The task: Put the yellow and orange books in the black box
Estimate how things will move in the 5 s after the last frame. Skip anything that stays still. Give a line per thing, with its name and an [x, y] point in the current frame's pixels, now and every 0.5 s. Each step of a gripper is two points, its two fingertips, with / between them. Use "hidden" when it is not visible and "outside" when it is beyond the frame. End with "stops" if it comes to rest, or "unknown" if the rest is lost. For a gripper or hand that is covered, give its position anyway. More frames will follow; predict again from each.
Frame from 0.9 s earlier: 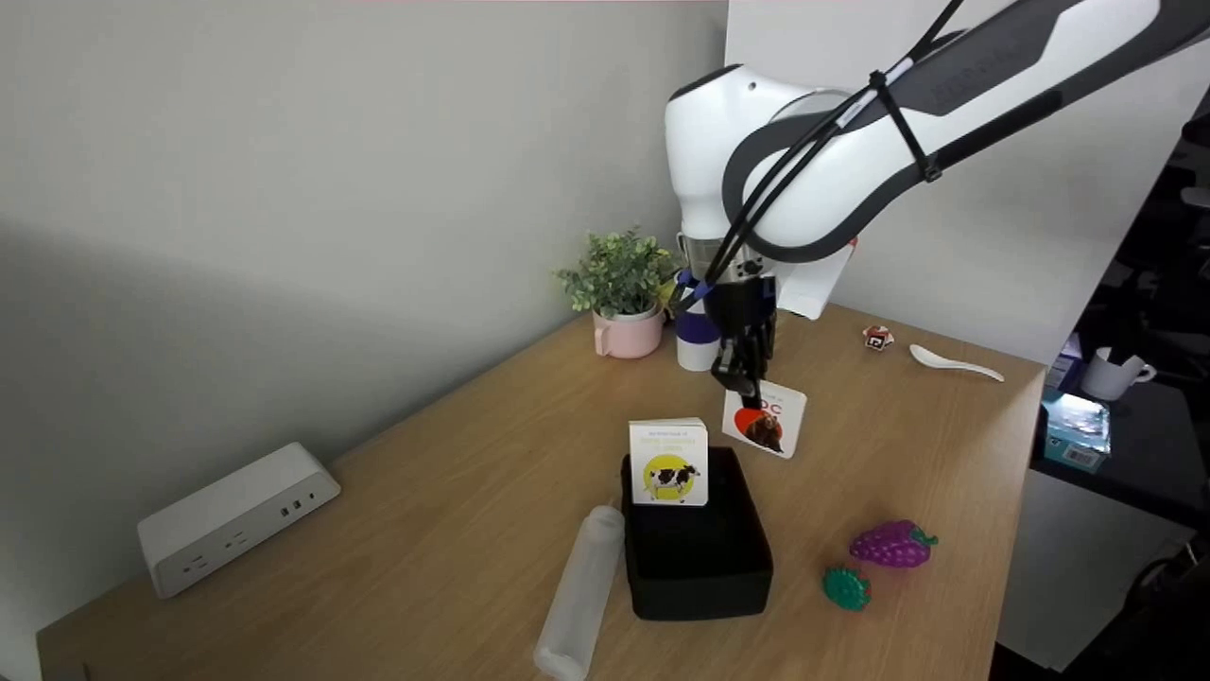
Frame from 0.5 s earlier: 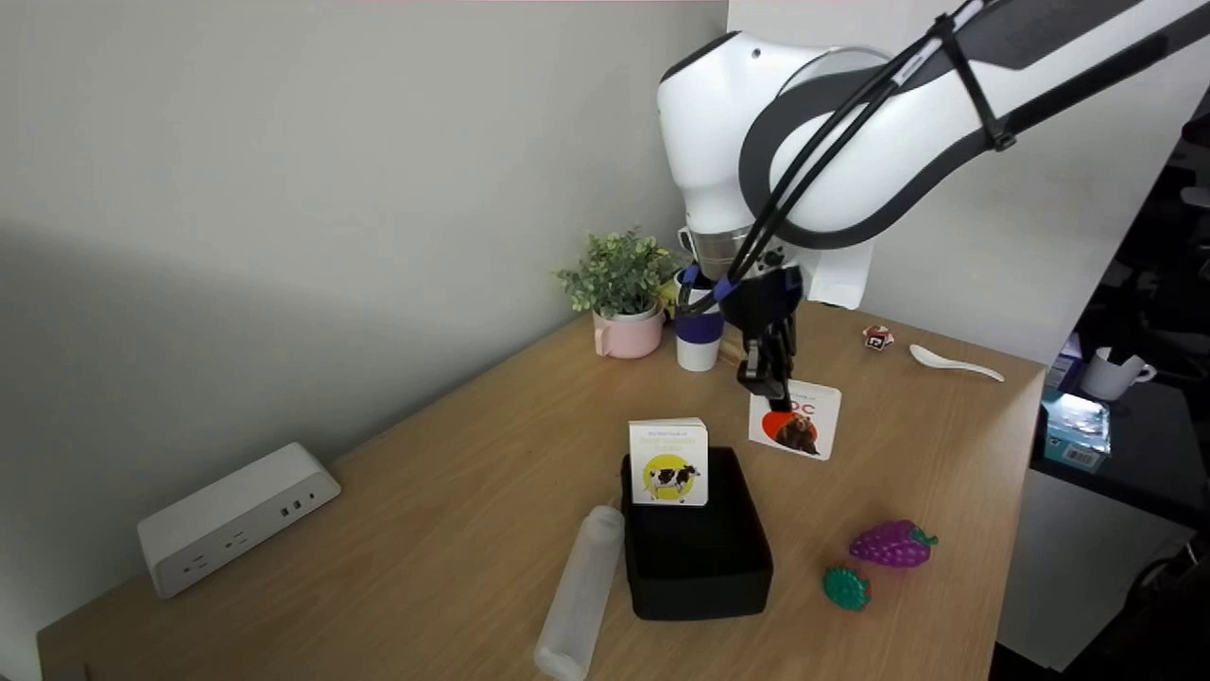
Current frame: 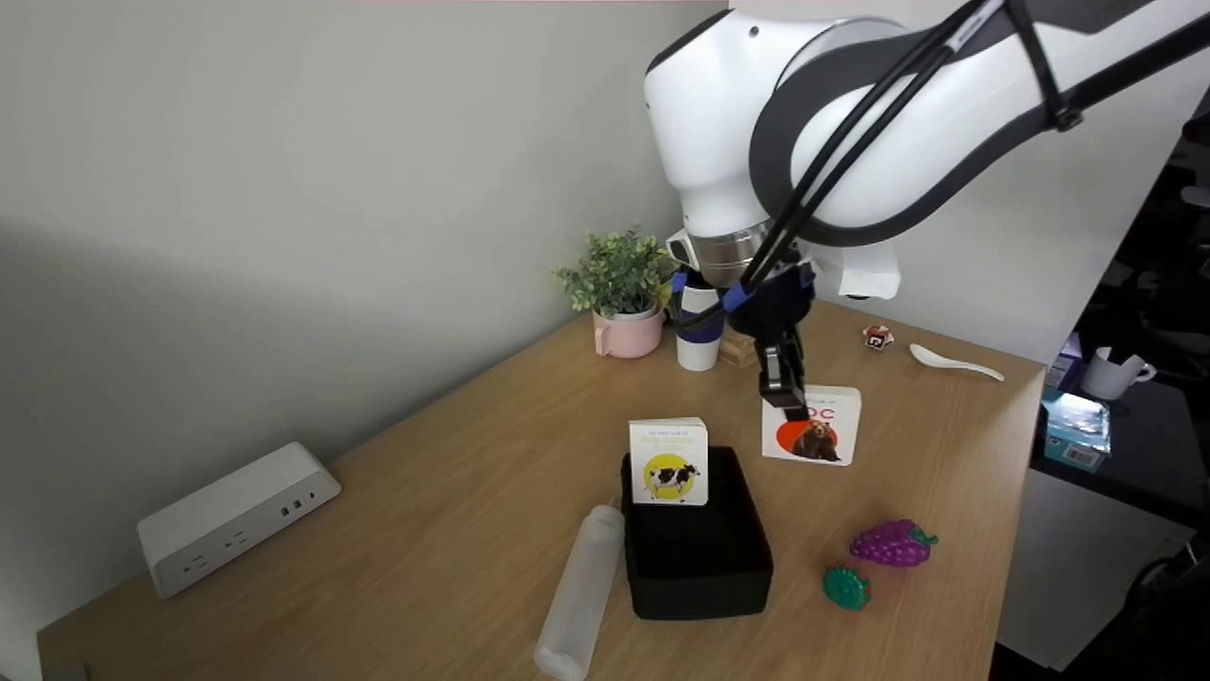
orange abc book: [811, 426] [775, 423] [728, 428] [726, 429] [720, 426] [717, 429] [717, 429] [741, 442] [737, 440] [721, 432] [688, 423]
yellow cow book: [669, 463] [661, 464] [635, 467] stops
black box: [694, 537] [687, 539] [665, 545] stops
translucent squeeze bottle: [580, 592] [572, 590] [546, 585] stops
gripper: [797, 407]/[797, 416] [760, 411]/[762, 420] [717, 413]/[720, 421] [715, 414]/[718, 422] [711, 409]/[714, 418] [704, 412]/[707, 422] [705, 412]/[708, 422] [731, 423]/[733, 433] [730, 430]/[733, 440] [714, 415]/[719, 424] [682, 403]/[689, 410]

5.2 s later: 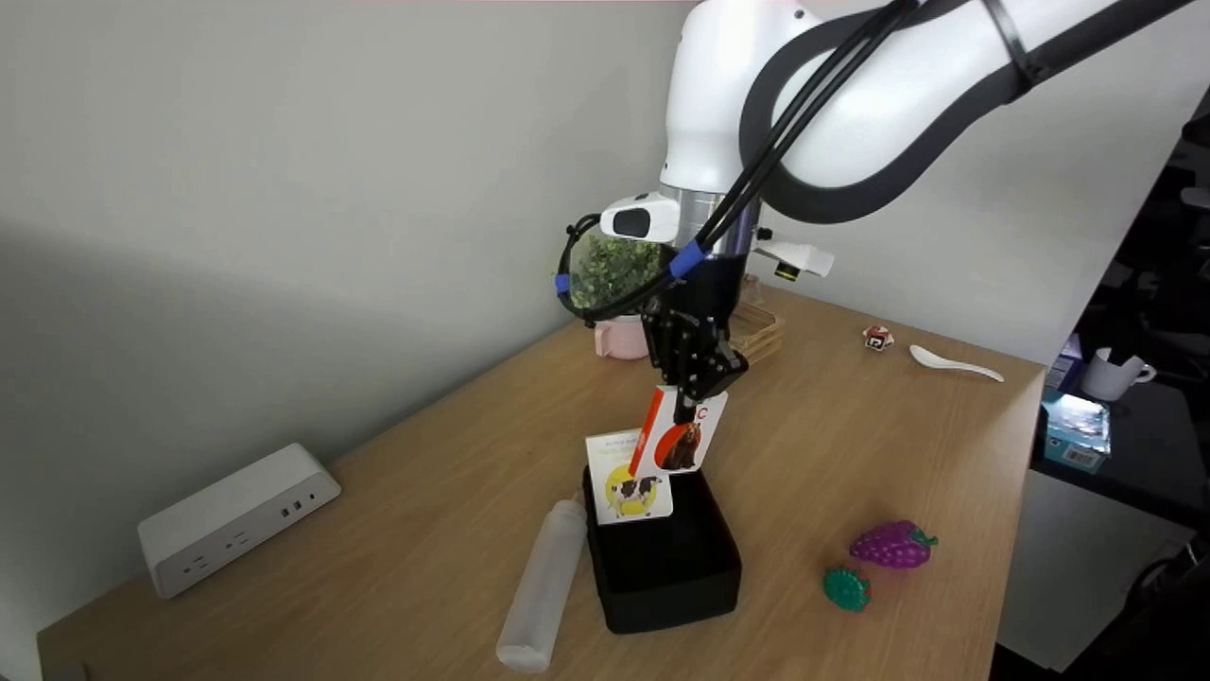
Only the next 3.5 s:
orange abc book: [679, 431] [673, 456] [676, 486] [667, 497] [649, 502] [642, 499] stops
gripper: [674, 412]/[681, 418] [669, 435]/[677, 441] [673, 467]/[681, 473] [660, 481]/[667, 487] [650, 480]/[661, 491] [636, 463]/[666, 495] [632, 451]/[664, 492] [627, 413]/[650, 462]

